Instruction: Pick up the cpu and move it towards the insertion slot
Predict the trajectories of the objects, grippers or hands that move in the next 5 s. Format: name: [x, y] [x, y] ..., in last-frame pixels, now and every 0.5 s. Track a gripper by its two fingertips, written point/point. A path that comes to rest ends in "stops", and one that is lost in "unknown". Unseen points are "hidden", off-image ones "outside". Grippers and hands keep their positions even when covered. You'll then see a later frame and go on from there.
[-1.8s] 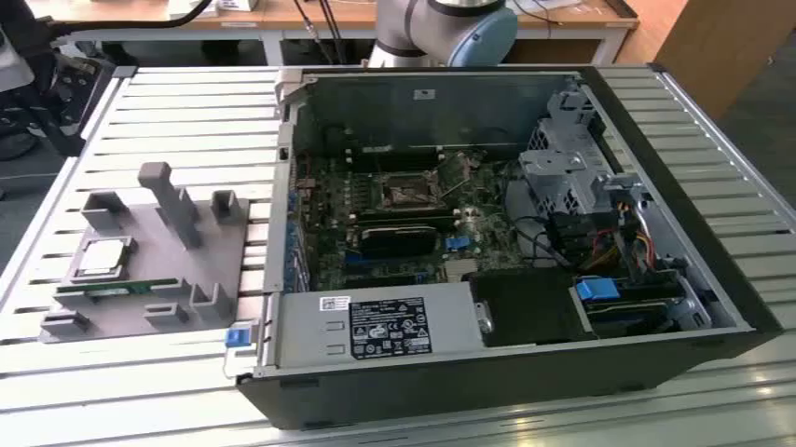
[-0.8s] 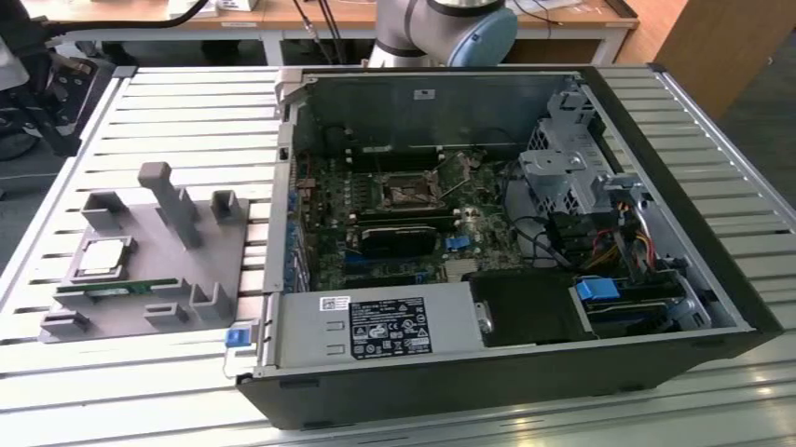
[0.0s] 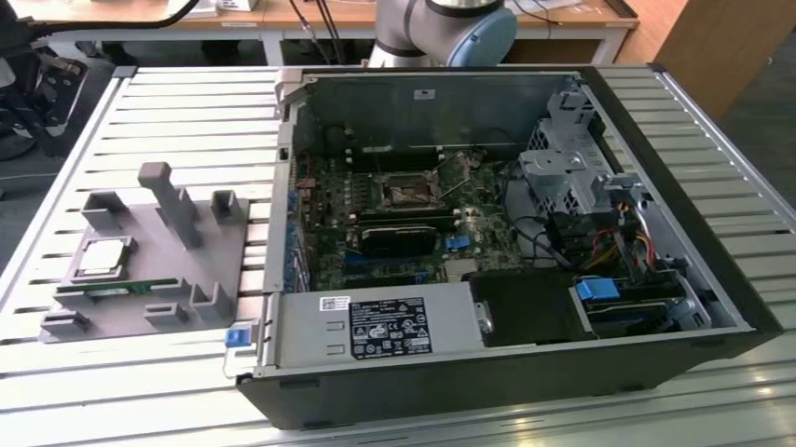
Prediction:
black two-finger gripper: [0, 153]/[63, 154] [0, 156]/[60, 156] [0, 158]/[57, 157] [0, 163]/[52, 161] [0, 169]/[49, 165] [0, 175]/[46, 170] [1, 183]/[49, 176] [4, 189]/[58, 183] [10, 194]/[66, 189] [16, 199]/[73, 196] [19, 203]/[75, 199]

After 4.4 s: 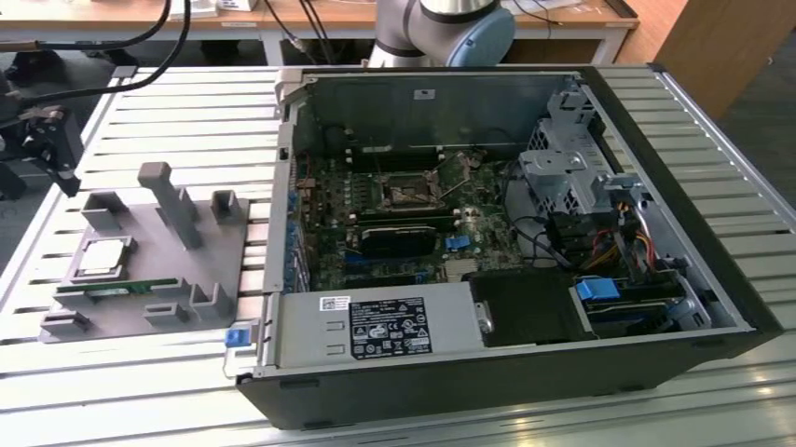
black two-finger gripper: [15, 199]/[72, 195] [18, 202]/[75, 199] [21, 206]/[77, 202] [25, 209]/[80, 206] [28, 214]/[82, 210] [30, 219]/[85, 215] [32, 223]/[89, 219] [31, 227]/[95, 222] [33, 230]/[99, 225] [35, 234]/[101, 229] [38, 237]/[104, 232]

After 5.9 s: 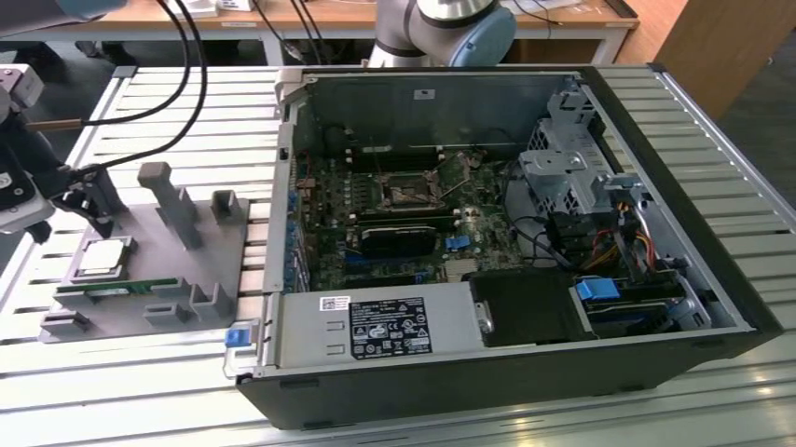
black two-finger gripper: [42, 242]/[107, 237] [45, 245]/[109, 240] [47, 247]/[111, 241] [50, 248]/[113, 243] [52, 251]/[116, 245] [55, 253]/[118, 247] [58, 256]/[121, 250] [62, 258]/[124, 253] [64, 260]/[126, 255] stops

